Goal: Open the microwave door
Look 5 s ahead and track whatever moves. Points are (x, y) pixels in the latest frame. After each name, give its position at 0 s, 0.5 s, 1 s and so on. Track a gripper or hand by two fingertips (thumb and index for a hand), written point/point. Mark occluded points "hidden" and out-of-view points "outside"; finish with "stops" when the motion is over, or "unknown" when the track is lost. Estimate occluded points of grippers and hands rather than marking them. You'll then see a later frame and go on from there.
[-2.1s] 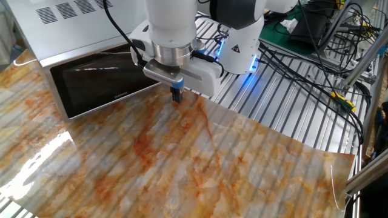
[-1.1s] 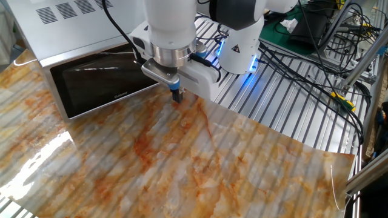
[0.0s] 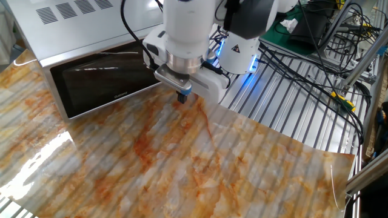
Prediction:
gripper: (182, 100)/(182, 100) (178, 97)/(178, 97) (175, 94)/(175, 94) (171, 90)/(171, 90) (172, 90)/(172, 90) (172, 89)/(172, 89) (172, 89)/(172, 89) (172, 88)/(172, 88) (171, 85)/(171, 85) (168, 76)/(168, 76) (168, 72)/(168, 72)

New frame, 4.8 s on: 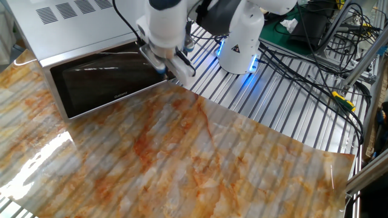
gripper: (168, 73)/(168, 73) (168, 70)/(168, 70) (170, 68)/(170, 68) (171, 67)/(171, 67) (171, 65)/(171, 65) (171, 64)/(171, 64) (170, 63)/(170, 63) (169, 62)/(169, 62) (168, 60)/(168, 60) stops

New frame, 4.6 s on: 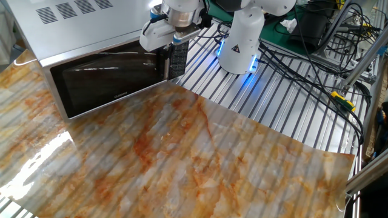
gripper: (167, 58)/(167, 58) (167, 57)/(167, 57) (167, 57)/(167, 57) (167, 57)/(167, 57) (177, 51)/(157, 62) (177, 46)/(158, 58) (177, 46)/(158, 57) (175, 47)/(157, 58) (174, 47)/(155, 58) (172, 47)/(151, 56) (172, 47)/(151, 56)

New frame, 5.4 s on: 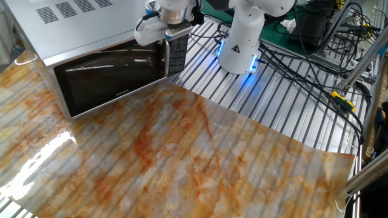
microwave door: (111, 71) (111, 71) (111, 71) (116, 74) stops
gripper: (172, 47)/(151, 56) (172, 47)/(151, 56) (166, 51)/(164, 52) (173, 52)/(170, 53) (175, 53)/(172, 54) (176, 53)/(173, 55) (176, 53)/(173, 55) (176, 53)/(173, 55) (185, 50)/(165, 61) (195, 55)/(174, 66) (196, 55)/(179, 70)

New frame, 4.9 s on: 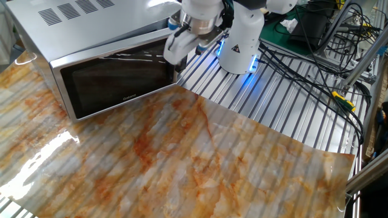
human hand: outside outside outside outside outside (226, 150)/(218, 136) (192, 115)/(189, 95) (182, 114)/(177, 90) (249, 178)/(240, 160) (302, 217)/(294, 208) (304, 217)/(296, 213)
gripper: (196, 55)/(178, 70) (197, 56)/(183, 73) (195, 56)/(188, 77) (193, 57)/(191, 78) (192, 58)/(194, 80) (191, 58)/(195, 80) (191, 58)/(195, 80) (191, 58)/(195, 80) (194, 75)/(194, 75) (195, 79)/(195, 79) (195, 81)/(195, 81)

